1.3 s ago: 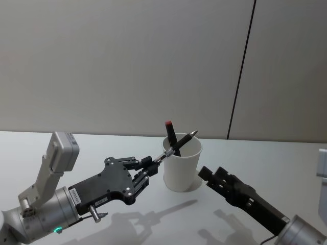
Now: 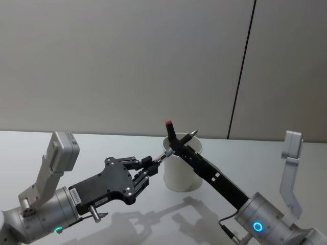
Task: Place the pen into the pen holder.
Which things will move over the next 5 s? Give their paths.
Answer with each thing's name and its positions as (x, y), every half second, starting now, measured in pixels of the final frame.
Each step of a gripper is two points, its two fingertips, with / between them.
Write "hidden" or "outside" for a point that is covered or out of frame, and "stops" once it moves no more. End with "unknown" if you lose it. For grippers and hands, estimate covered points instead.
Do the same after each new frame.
black and silver pen: (165, 155) (165, 155) (165, 155) (165, 155) (166, 156) (166, 156) (169, 149) (185, 130) (198, 118) (204, 117) (200, 126)
left gripper: (151, 159)/(156, 168) (151, 159)/(156, 168) (151, 159)/(156, 168) (151, 159)/(156, 168) (150, 156)/(160, 170) (145, 151)/(165, 177) stops
right gripper: (173, 143)/(180, 145) (171, 141)/(178, 145) (168, 139)/(176, 144) (172, 140)/(175, 143) (172, 140)/(175, 143) (172, 140)/(175, 143) (176, 133)/(180, 136) (191, 115)/(197, 116) (202, 105)/(209, 104) (206, 103)/(214, 102) (200, 110)/(208, 108)

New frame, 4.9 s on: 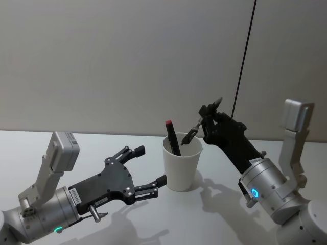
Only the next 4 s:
black and silver pen: (201, 121) (197, 146) (195, 150) (193, 154) stops
left gripper: (144, 150)/(166, 179) (144, 150)/(166, 179) (144, 150)/(166, 179) (144, 150)/(166, 179) (143, 149)/(165, 178) (135, 148)/(160, 175) (124, 147)/(153, 170) (112, 146)/(143, 166) (98, 144)/(132, 162)
right gripper: (202, 108)/(209, 107) (192, 116)/(202, 114) (190, 117)/(210, 114) (189, 118)/(218, 114) (197, 122)/(228, 118) (208, 138)/(241, 133) (220, 161)/(255, 153) (225, 170)/(261, 162) (225, 171)/(261, 162)

